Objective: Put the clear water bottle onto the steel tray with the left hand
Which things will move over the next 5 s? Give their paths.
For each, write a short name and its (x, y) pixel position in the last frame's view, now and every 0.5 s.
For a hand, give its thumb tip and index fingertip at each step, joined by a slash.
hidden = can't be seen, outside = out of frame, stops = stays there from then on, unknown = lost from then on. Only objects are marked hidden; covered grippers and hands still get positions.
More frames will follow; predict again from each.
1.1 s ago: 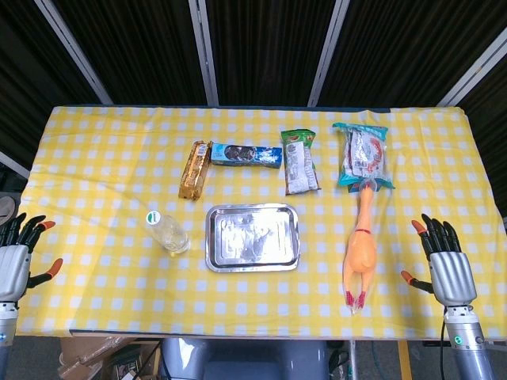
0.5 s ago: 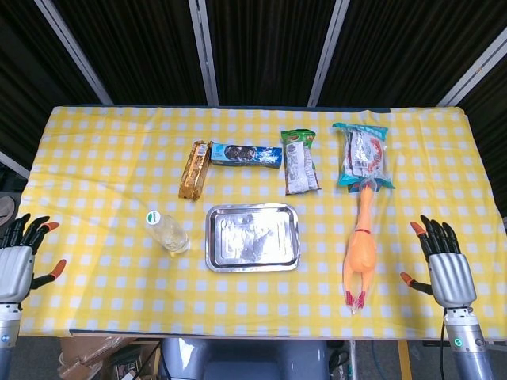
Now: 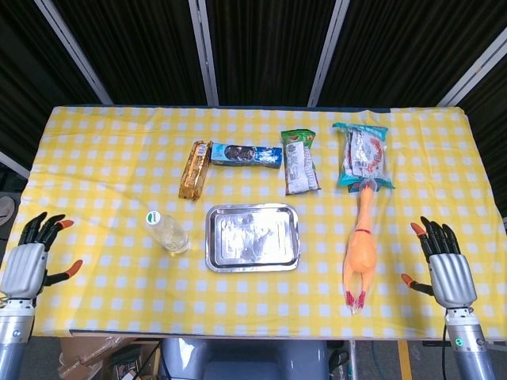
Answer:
clear water bottle: (169, 234) (169, 234) (173, 235) (167, 228) (185, 227) (213, 215) (223, 217) (213, 223) (242, 222) (212, 220) (204, 220)
left robot hand: (82, 260)/(73, 222) (146, 255)/(137, 217) (176, 250)/(171, 220) (175, 241)/(170, 214) (190, 243)/(187, 214) (219, 231)/(212, 204) (229, 236)/(220, 207) (218, 240)/(214, 213) (248, 242)/(246, 205) (217, 237)/(215, 210) (211, 235)/(205, 208)

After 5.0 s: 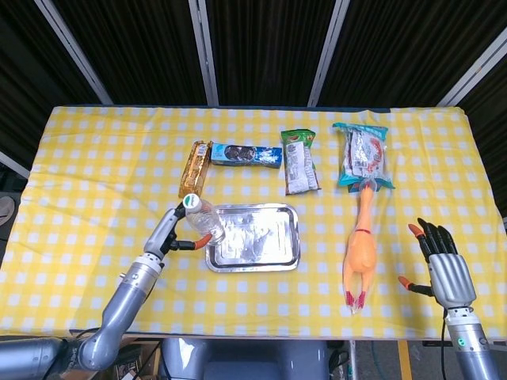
clear water bottle: (204, 220) (261, 226) (207, 218) (175, 215) (216, 223) (180, 220) (241, 228) (255, 227) (253, 233) (246, 238) (248, 243)
left robot hand: (211, 235)/(205, 208) (268, 241)/(265, 213) (214, 234)/(209, 205) (183, 230)/(179, 202) (223, 238)/(218, 210) (187, 236)/(183, 207) (246, 243)/(242, 213) (260, 240)/(256, 212) (257, 247)/(253, 218) (225, 252)/(217, 198) (191, 249)/(185, 195)

